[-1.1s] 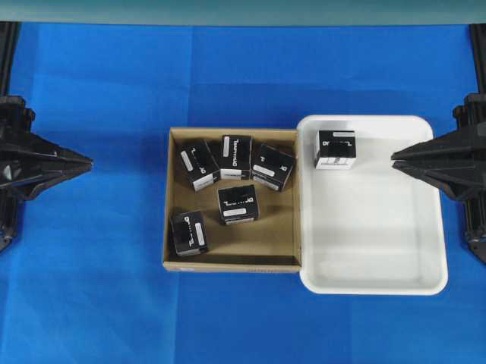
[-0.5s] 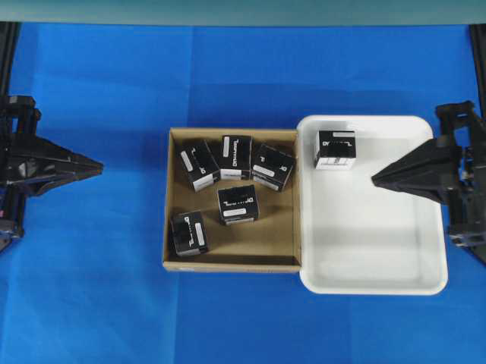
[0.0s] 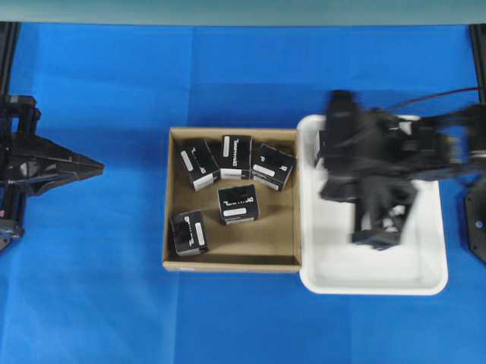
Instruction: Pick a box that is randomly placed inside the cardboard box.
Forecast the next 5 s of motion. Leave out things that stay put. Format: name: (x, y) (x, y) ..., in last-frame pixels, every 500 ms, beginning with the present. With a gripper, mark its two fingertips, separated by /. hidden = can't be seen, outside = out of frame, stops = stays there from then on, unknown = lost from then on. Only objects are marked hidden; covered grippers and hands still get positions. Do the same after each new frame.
small black box with white label: (238, 204) (238, 204) (238, 204) (238, 204) (238, 204) (252, 191) (319, 128) (370, 108) (388, 142) (382, 147) (378, 151)
robot's right gripper: (325, 198)/(325, 198) (260, 210)/(259, 206) (233, 210)/(229, 191) (239, 224)/(225, 175) (238, 231)/(226, 185) (237, 224)/(230, 197) (279, 153)/(277, 119) (386, 134)/(385, 101) (384, 163)/(381, 135) (372, 167)/(369, 141) (370, 168)/(367, 142)

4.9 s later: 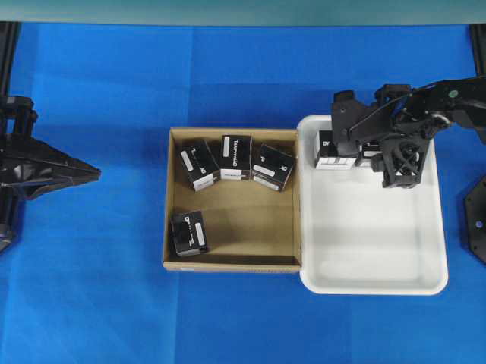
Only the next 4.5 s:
robot's right gripper: (369, 167)/(367, 141) (368, 177)/(365, 133) (363, 134)/(370, 80) (332, 156)/(338, 88) (302, 188)/(304, 121) (302, 192)/(303, 125) (303, 199)/(302, 131) (306, 201)/(305, 135) (307, 200)/(306, 134) unknown

